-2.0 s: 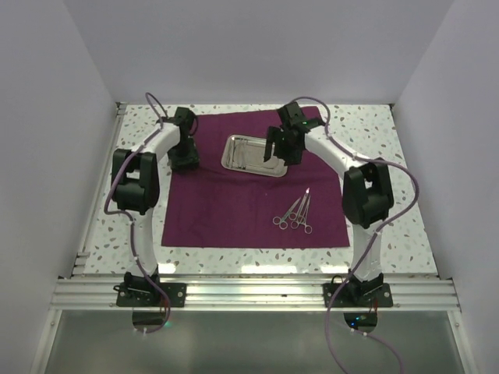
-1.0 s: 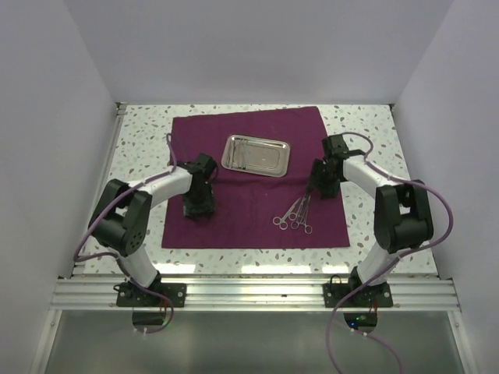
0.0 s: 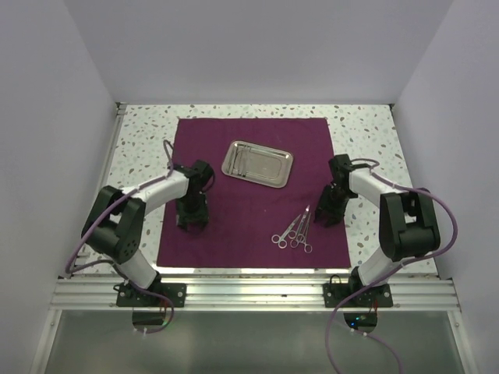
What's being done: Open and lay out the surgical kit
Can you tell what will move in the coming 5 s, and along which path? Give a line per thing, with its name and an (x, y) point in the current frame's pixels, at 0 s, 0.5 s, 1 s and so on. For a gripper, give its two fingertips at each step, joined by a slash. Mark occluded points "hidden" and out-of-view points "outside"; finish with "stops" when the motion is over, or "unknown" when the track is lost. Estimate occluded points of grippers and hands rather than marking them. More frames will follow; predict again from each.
steel tweezers: (234, 159) (234, 159) (234, 159) (234, 159) (234, 159) (234, 159) (234, 159) (234, 159) (235, 158) (235, 165) (243, 210)
robot's left gripper: (188, 230)/(202, 228) (220, 153)/(233, 152) (230, 157)/(240, 156) (235, 157)/(236, 157) (230, 155)/(243, 155) (231, 154)/(240, 154) (230, 159)/(236, 159) (232, 159)/(235, 159) (236, 150)/(236, 150) (237, 160)/(237, 160) (242, 207)/(242, 207)
robot's right gripper: (315, 220)/(325, 225) (319, 187)/(344, 198) (325, 201)/(351, 211) (329, 203)/(347, 210) (327, 203)/(348, 210) (327, 203)/(349, 210) (329, 205)/(350, 212) (330, 207)/(349, 213) (330, 207)/(348, 213) (330, 208)/(348, 214) (331, 215)/(348, 219)

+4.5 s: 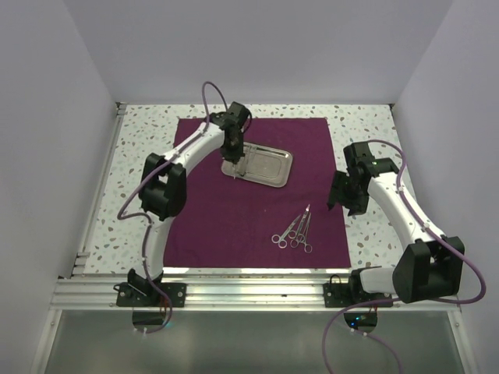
steel tweezers: (235, 166) (243, 213) (267, 197) (252, 213) (256, 224) (266, 232) stops
robot's left gripper: (237, 163)/(237, 163) (242, 208)/(243, 208) (250, 192)/(266, 191) (248, 212)/(248, 212) (256, 232)/(256, 232) (259, 218)/(271, 216) (251, 188)/(262, 188) (238, 160)/(246, 161) (239, 158)/(247, 159) (242, 157)/(248, 158) (246, 157)/(246, 157)
robot's right gripper: (330, 208)/(348, 214) (331, 215)/(348, 220) (332, 216)/(348, 221) (319, 202)/(330, 206) (268, 199)/(268, 199) (272, 210)/(272, 210) (283, 210)/(283, 210) (302, 213)/(303, 213) (306, 213)/(306, 213) stops

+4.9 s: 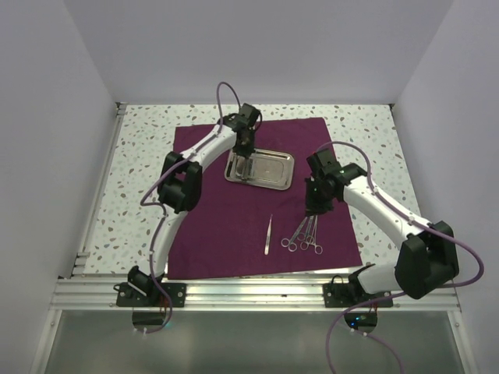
thin steel tweezers: (249, 167) (248, 167) (254, 171) (261, 175) (262, 175) (261, 175) (255, 175) (248, 174) (243, 194) (261, 228) (264, 230)
pointed steel tweezers: (245, 166) (245, 166) (248, 175) (252, 179) (253, 179) (252, 180) (251, 181) (246, 179) (246, 179) hidden hidden
robot's left gripper: (246, 157)/(246, 157) (245, 157)/(245, 157) (239, 154)/(239, 154) (242, 172)/(259, 173) (250, 164)/(265, 163) (245, 167)/(258, 166) (251, 167)/(251, 167) (246, 159)/(246, 159) (245, 191)/(245, 191) (266, 214)/(267, 214) (264, 204)/(272, 205)

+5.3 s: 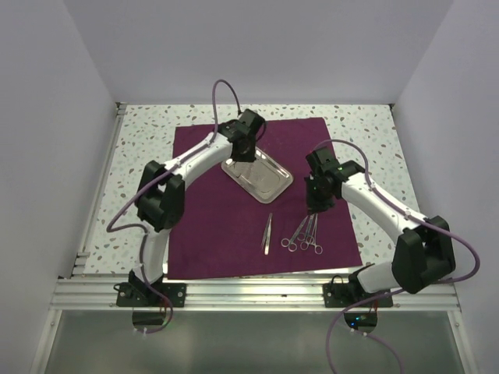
pointed steel tweezers: (244, 178) (243, 175) (242, 171) (242, 166) (233, 163) (246, 188) (257, 211) (262, 221) stops
steel scalpel handle: (268, 164) (268, 164) (268, 164) (268, 164) (267, 162) (267, 161) hidden (267, 161) (267, 161) (267, 161) (254, 163)
robot's left gripper: (244, 161)/(250, 161) (237, 153)/(246, 154) (239, 149)/(247, 151) (245, 150)/(246, 150) (235, 155)/(235, 155) (248, 176)/(248, 176) (261, 209)/(272, 208) (262, 168)/(272, 167) (243, 150)/(253, 150) (247, 146)/(254, 146) (248, 149)/(249, 149)
robot's right gripper: (310, 212)/(310, 212) (312, 214)/(312, 214) (308, 206)/(308, 206) (304, 201)/(304, 201) (299, 196)/(299, 196) (304, 196)/(304, 196) (316, 210)/(316, 210) (321, 214)/(321, 214) (322, 218)/(322, 218) stops

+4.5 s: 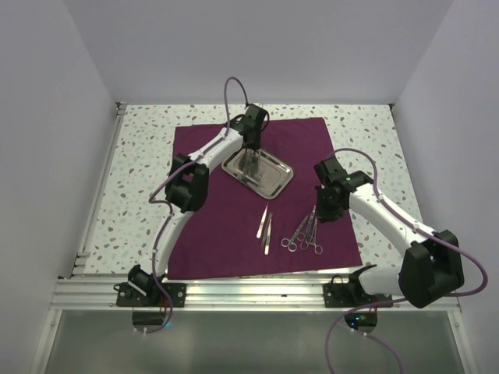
steel scalpel handle: (267, 161) (252, 163) (246, 165) (248, 170) (223, 195) (218, 223) (218, 231) stops
steel scalpel handle: (257, 156) (257, 156) (257, 156) (257, 156) (257, 156) (257, 156) (257, 156) (257, 156) (249, 161) (242, 165) (242, 165)
robot's left gripper: (247, 146)/(253, 146) (248, 149)/(249, 149) (251, 151)/(251, 151) (252, 153)/(252, 153) (230, 165)/(230, 165) (212, 204)/(212, 204) (212, 185)/(224, 185) (239, 155)/(247, 156) (236, 154)/(242, 154) (241, 154)/(244, 154) (243, 155)/(243, 155)
robot's right gripper: (322, 221)/(322, 221) (320, 219)/(320, 219) (320, 218)/(320, 218) (319, 216)/(319, 216) (317, 215)/(317, 215) (312, 211)/(312, 211) (313, 212)/(313, 212) (315, 214)/(315, 214) (315, 217)/(315, 217) (313, 215)/(313, 215) (312, 212)/(312, 212)

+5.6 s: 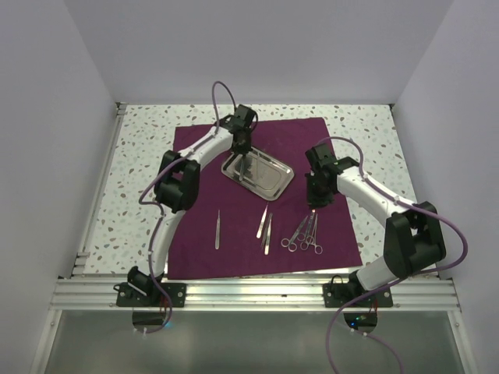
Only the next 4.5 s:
steel scalpel handle: (242, 166) (240, 170) (220, 205) (214, 226) (214, 230) stops
robot's left gripper: (245, 153)/(245, 153) (246, 153)/(246, 153) (219, 184)/(219, 184) (217, 210)/(219, 210) (230, 176)/(237, 176) (250, 150)/(257, 151) (254, 154)/(260, 154) (256, 156)/(261, 157) (260, 155)/(264, 155) (263, 160)/(267, 160)
robot's right gripper: (311, 208)/(311, 208) (310, 205)/(310, 205) (309, 205)/(309, 205) (312, 208)/(312, 208) (314, 212)/(314, 212) (318, 218)/(318, 218) (320, 224)/(320, 224) stops

